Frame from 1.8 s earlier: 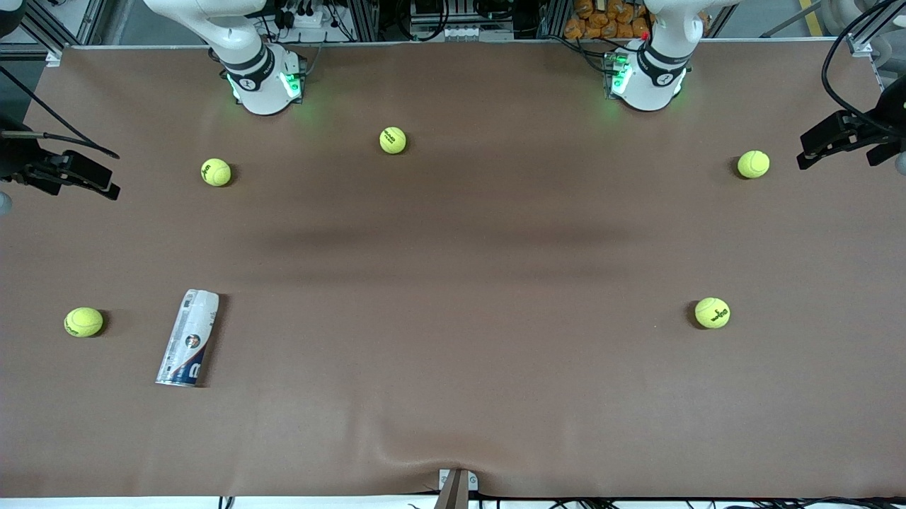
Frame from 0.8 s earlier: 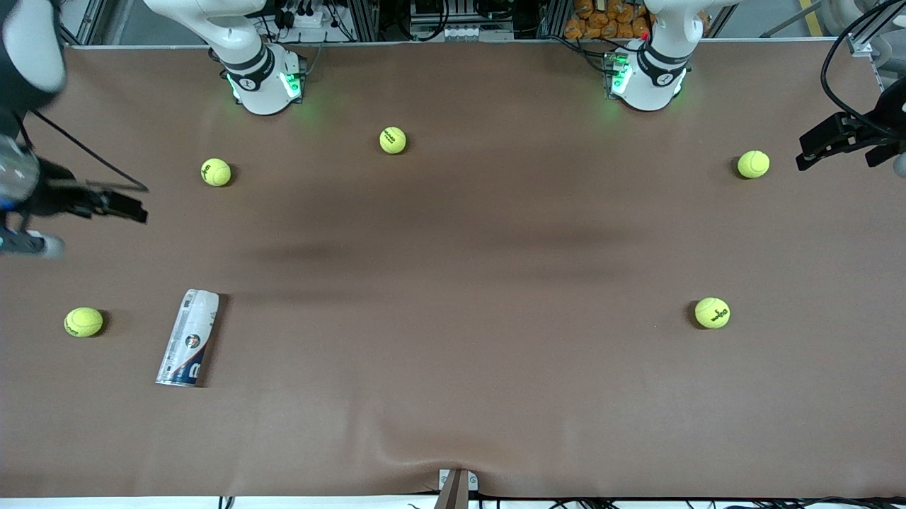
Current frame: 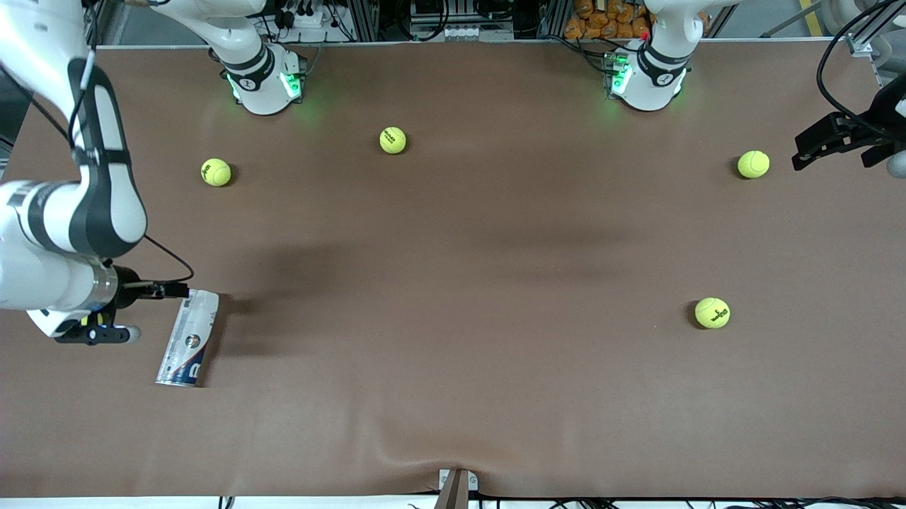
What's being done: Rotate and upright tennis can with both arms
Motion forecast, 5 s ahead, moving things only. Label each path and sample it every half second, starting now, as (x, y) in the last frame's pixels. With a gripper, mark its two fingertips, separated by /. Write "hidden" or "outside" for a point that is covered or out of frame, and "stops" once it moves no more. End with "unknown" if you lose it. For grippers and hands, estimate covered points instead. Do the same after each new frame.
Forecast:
white and blue tennis can: (188, 338) (188, 338) (188, 338) (188, 338) (188, 338) (195, 349) (286, 323) (383, 295) (461, 275) (460, 285) (460, 313)
robot's left gripper: (797, 166)/(861, 162) (795, 163)/(859, 160) (796, 163)/(860, 160) (799, 162)/(863, 159) (795, 162)/(860, 159) (795, 161)/(860, 159) (794, 166)/(857, 164) (771, 187)/(831, 187) (749, 201)/(805, 203) (747, 203)/(803, 205) (736, 206)/(791, 209)
robot's right gripper: (143, 291)/(185, 291) (140, 315)/(180, 313) (146, 328)/(185, 326) (170, 334)/(207, 332) (173, 336)/(208, 335) (185, 349)/(211, 345) (298, 355)/(322, 336) (419, 305)/(429, 279) (463, 293)/(464, 268) (458, 307)/(457, 280) (466, 311)/(463, 280)

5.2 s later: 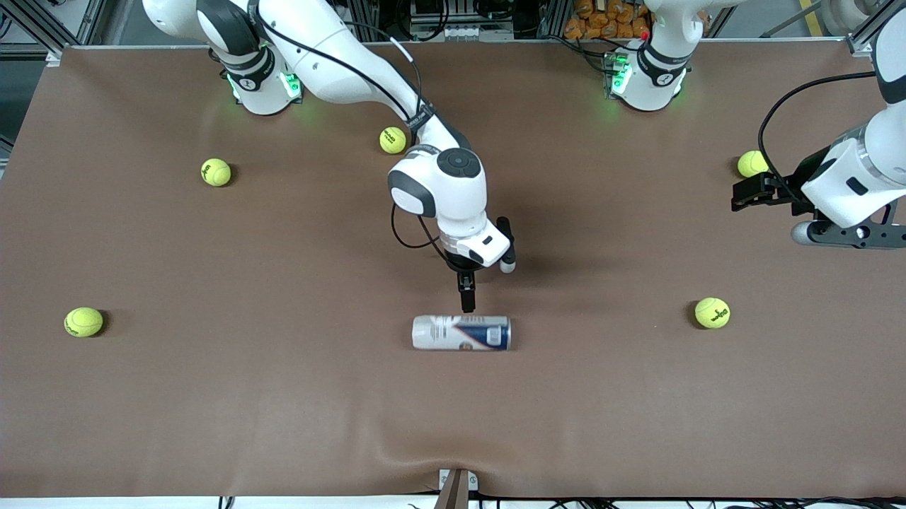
white and blue tennis can: (462, 334) (460, 373) (460, 380) (460, 384) (460, 389) (460, 396) (460, 402) (459, 426) (460, 413) (460, 402) (460, 401)
robot's left gripper: (735, 206)/(790, 210) (725, 208)/(780, 212) (690, 221)/(739, 228) (662, 234)/(706, 241) (642, 236)/(681, 243) (614, 243)/(644, 246) (594, 289)/(613, 284) (591, 330)/(607, 320) (582, 356)/(594, 344) (578, 376)/(590, 367) (549, 384)/(557, 379)
robot's right gripper: (468, 310)/(466, 278) (456, 295)/(462, 258) (407, 313)/(434, 280) (379, 318)/(412, 287) (355, 320)/(390, 290) (237, 312)/(284, 290) (121, 252)/(173, 240) (41, 193)/(96, 185) (22, 163)/(80, 162) (13, 160)/(74, 160) (4, 158)/(67, 160)

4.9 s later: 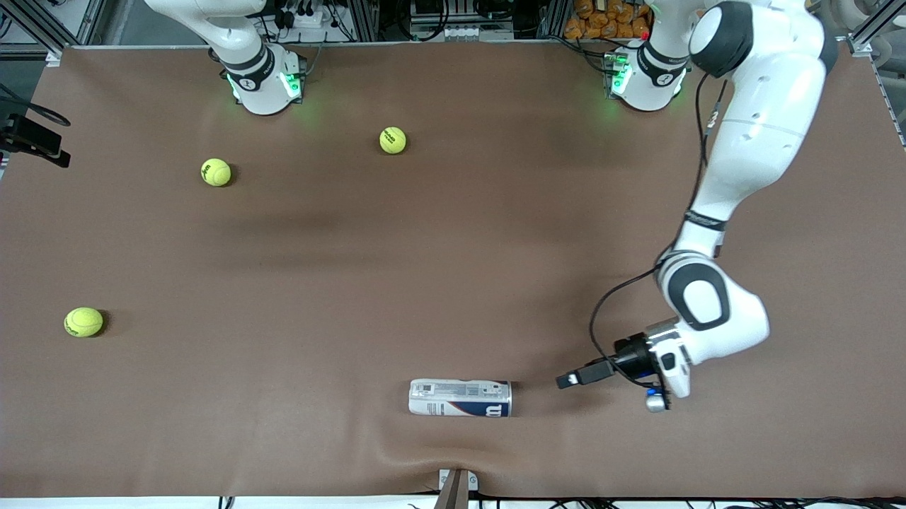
white and blue tennis can: (460, 399) (460, 412) (460, 415) (460, 406) (457, 409) (446, 410) (433, 404) (419, 398) (427, 358) (465, 328) (470, 308)
robot's left gripper: (558, 385)/(567, 378) (534, 399)/(543, 394) (522, 413)/(533, 408) (501, 411)/(515, 408) (491, 409)/(501, 407) (482, 407)/(484, 407) (481, 418)/(482, 418) (459, 398)/(461, 399) (456, 352)/(459, 353) (480, 321)/(483, 322) (475, 302)/(478, 303)

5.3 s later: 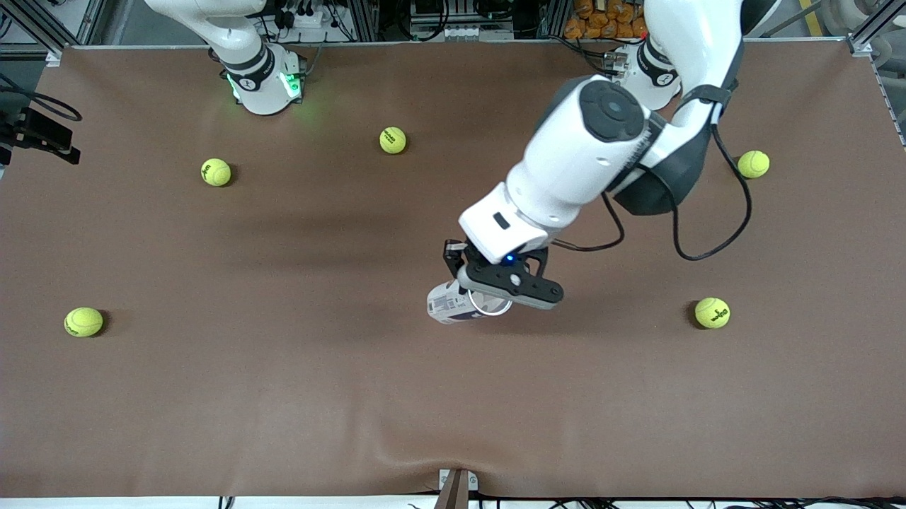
white and blue tennis can: (469, 298) (461, 282) (453, 265) (450, 253) (452, 248) (452, 244) (450, 241) stops
robot's left gripper: (461, 288)/(464, 289) (454, 269)/(457, 270) (441, 260)/(444, 260) (425, 247)/(428, 247) (425, 246)/(428, 246) (433, 244)/(436, 245) (419, 242)/(449, 243) (414, 219)/(461, 220) (457, 209)/(511, 204) (562, 215)/(619, 197) (635, 227)/(692, 209)
robot's right gripper: (13, 157)/(78, 157) (10, 161)/(75, 161) (10, 161)/(75, 161) (10, 161)/(75, 161) (10, 161)/(75, 161) (10, 161)/(75, 161) (8, 164)/(74, 164) (14, 179)/(76, 180) (20, 171)/(78, 179) (13, 173)/(74, 177) (12, 172)/(73, 176)

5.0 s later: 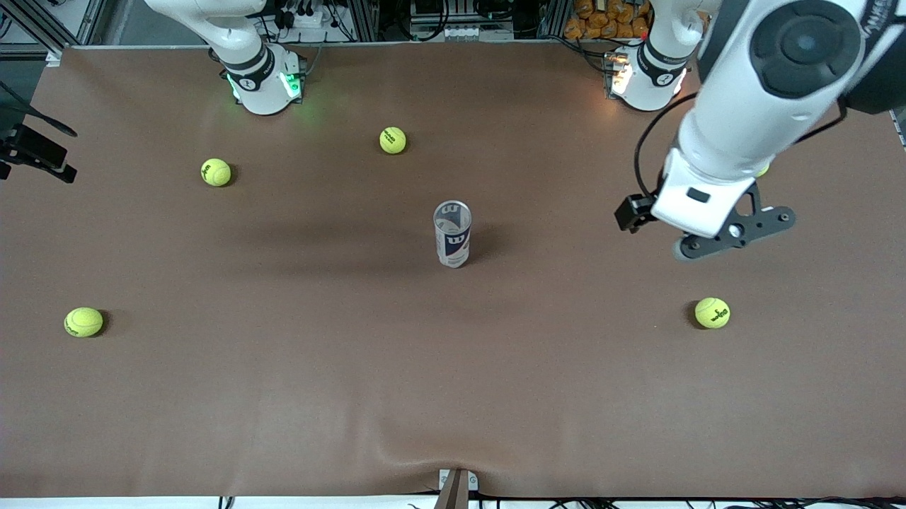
robot's left gripper: (633, 227)/(690, 208) (642, 232)/(699, 213) (664, 240)/(721, 222) (700, 237)/(760, 228) (750, 213)/(808, 208) (780, 186)/(839, 183) (792, 167)/(853, 164) (796, 162)/(856, 158) stops

